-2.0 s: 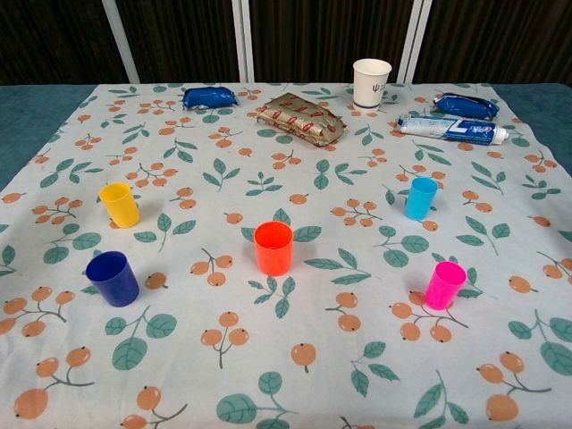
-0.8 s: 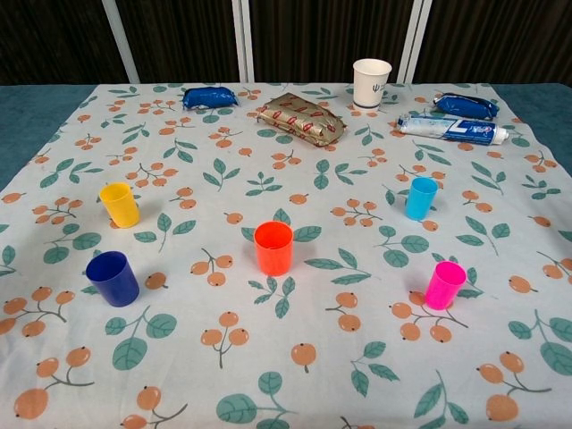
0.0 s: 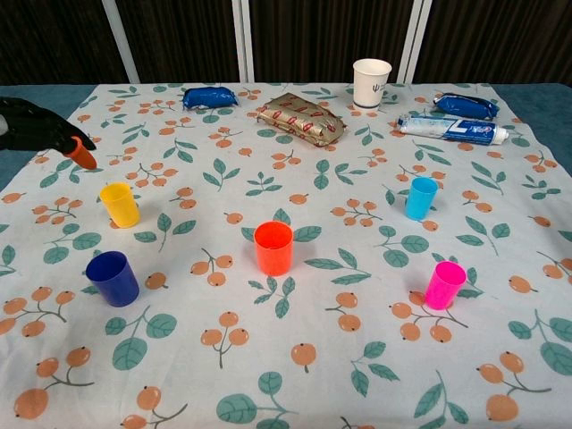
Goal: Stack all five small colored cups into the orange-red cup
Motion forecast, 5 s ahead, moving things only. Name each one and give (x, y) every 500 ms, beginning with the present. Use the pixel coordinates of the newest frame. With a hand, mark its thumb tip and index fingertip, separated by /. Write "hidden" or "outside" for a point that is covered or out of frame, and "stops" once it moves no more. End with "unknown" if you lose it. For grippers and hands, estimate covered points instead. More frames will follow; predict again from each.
dark blue cup: (113, 279) (113, 279) (113, 279) (113, 279) (113, 279) (121, 268) (145, 210) (206, 147) (247, 176) (259, 202) (262, 209)
left robot hand: (0, 234)/(94, 167) (48, 277)/(122, 213) (75, 287)/(134, 235) (83, 289)/(134, 244) (90, 285)/(126, 253) (99, 273)/(130, 246) (123, 215)/(151, 185) (183, 150)/(210, 117) (228, 176)/(255, 148) (243, 202)/(267, 176) (246, 210)/(270, 185)

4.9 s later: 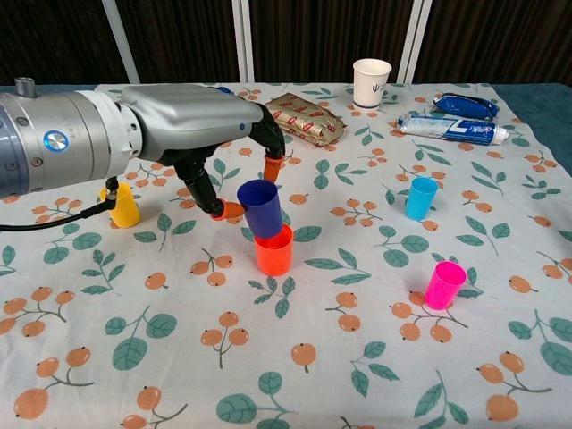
dark blue cup: (260, 208) (266, 214) (266, 225) (273, 248) stops
left robot hand: (245, 209)/(268, 184) (251, 215)/(274, 190) (247, 217)/(280, 182) (211, 196)/(273, 122) (87, 158)/(135, 105) (65, 195)/(107, 148) (98, 199)/(129, 165) (105, 201)/(131, 175) (107, 204)/(129, 181) (110, 206)/(129, 184) (114, 202)/(131, 182)

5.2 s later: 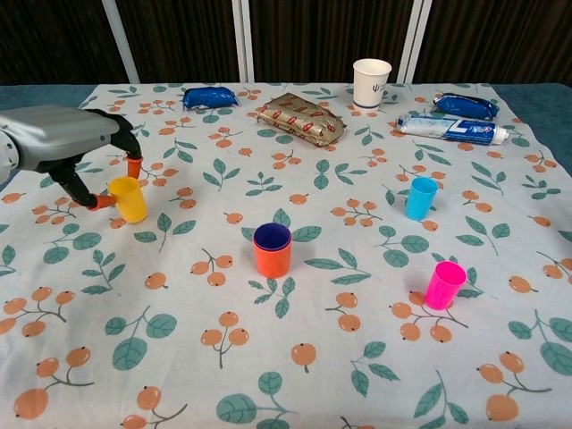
yellow cup: (128, 199) (175, 172) (223, 185) (250, 201) (262, 210) (267, 228) (271, 246) stops
left robot hand: (115, 200)/(132, 181) (160, 172)/(180, 148) (206, 184)/(230, 159) (235, 200)/(258, 176) (249, 209)/(270, 185) (248, 223)/(283, 185) (241, 236)/(298, 175) outside outside outside outside
right robot hand: outside outside outside outside outside outside outside outside outside (478, 214)/(443, 136) (430, 220)/(405, 169)

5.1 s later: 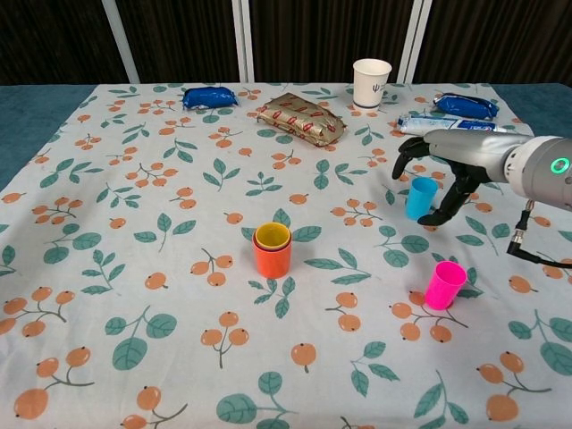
light blue cup: (421, 198) (421, 198) (421, 198) (421, 198) (420, 197) (418, 195) (404, 185) (360, 203) (324, 215) (298, 217) (281, 220)
right robot hand: (418, 221)/(395, 178) (420, 213)/(401, 180) (424, 214)/(408, 187) (418, 210)/(408, 188) (416, 206)/(409, 189) (414, 204)/(407, 187) (400, 195)/(390, 177) (358, 218)/(343, 194) (321, 231)/(306, 207) (294, 232)/(281, 210) (277, 235)/(266, 213)

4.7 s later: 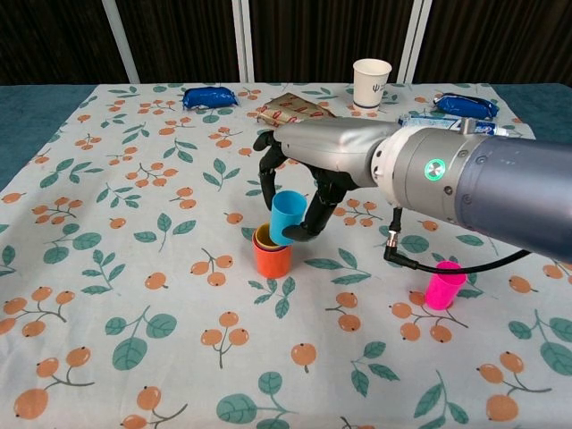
light blue cup: (288, 217) (277, 222) (272, 247) stops
pink cup: (445, 285) (445, 285) (445, 285) (445, 285) (445, 285) (445, 285) (445, 285) (445, 285) (447, 285) (436, 265) (386, 224)
right robot hand: (283, 232)/(272, 210) (273, 237)/(262, 214) (281, 242)/(237, 170) (361, 206)/(317, 148) (421, 273)/(372, 219) (437, 286)/(399, 244) (450, 294)/(418, 259) (455, 291)/(431, 263) (457, 292)/(439, 266) (447, 272)/(429, 247) (396, 228)/(378, 204)

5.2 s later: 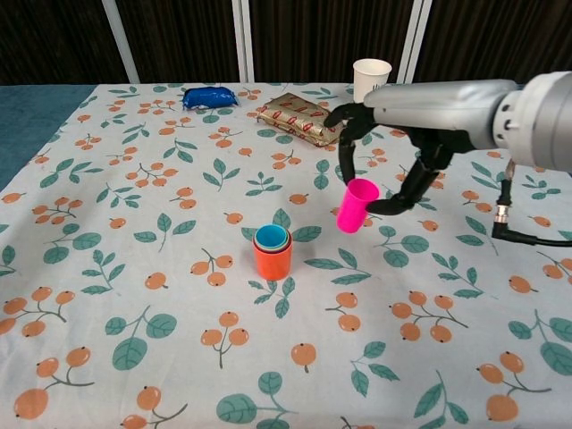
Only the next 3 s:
dark blue cup: (273, 251) (273, 251) (263, 251) stops
yellow cup: (273, 248) (272, 248) (262, 248) stops
light blue cup: (272, 247) (272, 247) (262, 247) stops
pink cup: (357, 206) (299, 221) (289, 219) (281, 212) (269, 215) (267, 221) (263, 238)
orange-red cup: (273, 253) (273, 253) (263, 253) stops
right robot hand: (367, 207)/(349, 184) (305, 223)/(290, 198) (297, 220)/(284, 197) (286, 212)/(273, 189) (274, 216)/(262, 192) (273, 222)/(261, 199) (284, 214)/(253, 161)

